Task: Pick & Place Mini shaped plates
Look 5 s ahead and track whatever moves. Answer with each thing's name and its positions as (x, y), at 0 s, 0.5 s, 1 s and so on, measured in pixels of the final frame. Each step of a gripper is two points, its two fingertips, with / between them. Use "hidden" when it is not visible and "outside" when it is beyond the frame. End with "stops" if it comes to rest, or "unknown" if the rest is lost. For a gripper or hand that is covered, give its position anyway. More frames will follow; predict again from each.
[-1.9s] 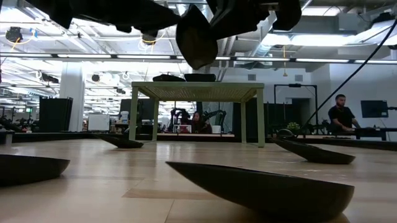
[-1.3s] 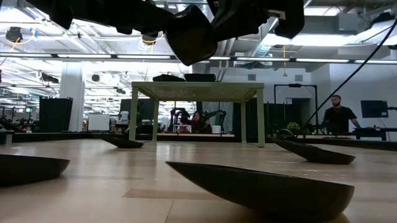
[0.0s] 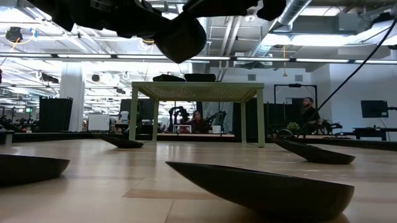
dark leaf-shaped mini plate: (181, 38) (182, 25) (167, 50) (166, 66) (169, 72) (169, 76) stops
dark teardrop mini plate: (296, 146) (296, 146) (296, 146) (296, 146) (296, 146) (296, 146) (296, 146) (296, 146) (297, 146) (298, 146) (268, 113)
robot's left gripper: (173, 25)/(173, 25) (177, 17)/(177, 17) (164, 46)/(164, 46) (162, 60)/(162, 60) (169, 52)/(166, 53) (169, 29)/(165, 28) (145, 33)/(136, 30) (147, 46)/(137, 44) stops
robot's right gripper: (189, 13)/(184, 10) outside (247, 38)/(244, 40) (249, 84)/(241, 87) (248, 81)/(240, 85) (246, 79)/(238, 83) (213, 72)/(211, 76) (283, 136)/(286, 135) (296, 149)/(301, 147) (302, 153)/(304, 152) (271, 108)/(271, 108)

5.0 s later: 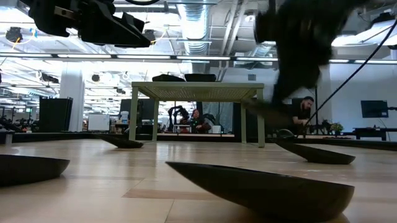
dark teardrop mini plate: (268, 113) (240, 83) hidden hidden hidden hidden hidden hidden hidden hidden hidden
dark teardrop mini plate: (316, 154) (316, 154) (316, 154) (316, 154) (316, 154) (316, 154) (316, 154) (327, 153) (328, 153) (294, 120) (242, 58)
robot's right gripper: (271, 108)/(271, 108) (223, 47)/(223, 47) (225, 80)/(225, 80) (228, 83)/(230, 83) (222, 55)/(224, 57) (333, 84)/(321, 86) (325, 144)/(320, 140) (323, 153)/(319, 149) (335, 168)/(329, 163) (305, 150)/(305, 150) (232, 45)/(232, 45)

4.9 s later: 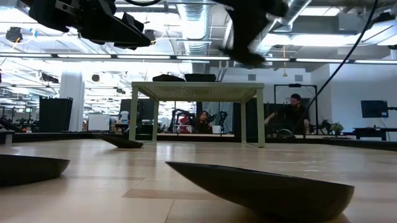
dark teardrop mini plate: (243, 57) (236, 63) (236, 78) (239, 82) (239, 82) (239, 82) hidden hidden hidden hidden hidden
robot's left gripper: (148, 42)/(139, 39) (149, 41)/(140, 39) (148, 41)/(139, 39) (148, 41)/(139, 39) (148, 41)/(139, 39) (148, 41)/(139, 38) (148, 41)/(139, 38) (147, 40)/(137, 36) (146, 66)/(139, 61) (148, 130)/(143, 131) (133, 142)/(131, 144)
robot's right gripper: (236, 61)/(236, 61) (228, 64)/(228, 64) (229, 80)/(229, 80) (227, 83)/(230, 82) (233, 81)/(236, 81) (251, 80)/(251, 80) (246, 88)/(246, 88) (243, 49)/(243, 49) outside (296, 83)/(295, 83) (306, 77)/(305, 78)

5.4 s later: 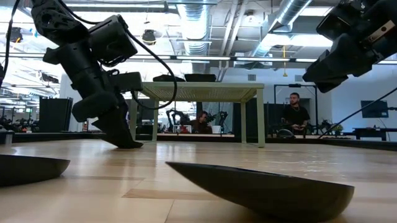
dark teardrop mini plate: (120, 142) (166, 58) (225, 35) (237, 43) (174, 23) (128, 17) (122, 34) (126, 32) (126, 37) (130, 44) (154, 37)
robot's left gripper: (131, 144)/(129, 146) (152, 79)/(152, 79) (229, 18)/(229, 18) (242, 46)/(242, 46) (164, 32)/(164, 32) (92, 11)/(92, 11) (101, 29)/(100, 29) (105, 24)/(105, 24) (108, 22)/(105, 22) (127, 21)/(115, 20) outside
robot's right gripper: (306, 75)/(305, 76) (303, 72)/(302, 72) (300, 65)/(300, 66) (287, 56)/(286, 56) (269, 21)/(268, 23) outside (133, 37)/(133, 35) (133, 34)/(133, 32) (134, 34)/(134, 34) (137, 39)/(137, 39) (149, 45)/(149, 44)

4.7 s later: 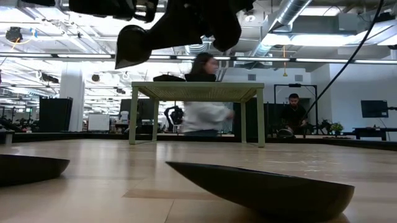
dark teardrop mini plate: (133, 47) (167, 30) (235, 46) (234, 72) (234, 77) (236, 78) (235, 78) (233, 80) (231, 80) (233, 82) (234, 83)
robot's left gripper: (130, 14)/(119, 13) outside outside outside outside stops
robot's right gripper: (140, 44)/(140, 44) (173, 29)/(173, 28) (239, 45)/(238, 45) (237, 73)/(237, 72) (239, 75)/(237, 73) (242, 77)/(240, 75) (239, 78)/(238, 76) (237, 82)/(237, 81) (234, 80)/(233, 79) (235, 82)/(234, 79) (235, 86)/(235, 81)

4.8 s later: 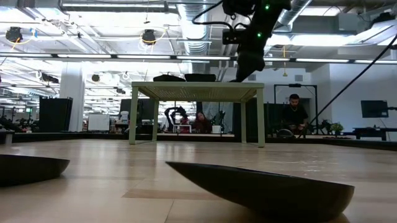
dark teardrop mini plate: (267, 191) (267, 191) (267, 191) (267, 191) (260, 172) (244, 126) (228, 79) (225, 49) (232, 58) (228, 77) hidden
robot's left gripper: outside outside outside (118, 26)/(107, 23) (118, 22)/(107, 17) stops
robot's right gripper: (235, 84)/(235, 79) (232, 84)/(232, 80) (230, 63)/(229, 64) (325, 110)/(291, 108) outside/(335, 188) outside (221, 158)/(221, 158) (222, 22)/(222, 22) (224, 56)/(225, 56) (221, 76)/(221, 77) (221, 77)/(224, 78)

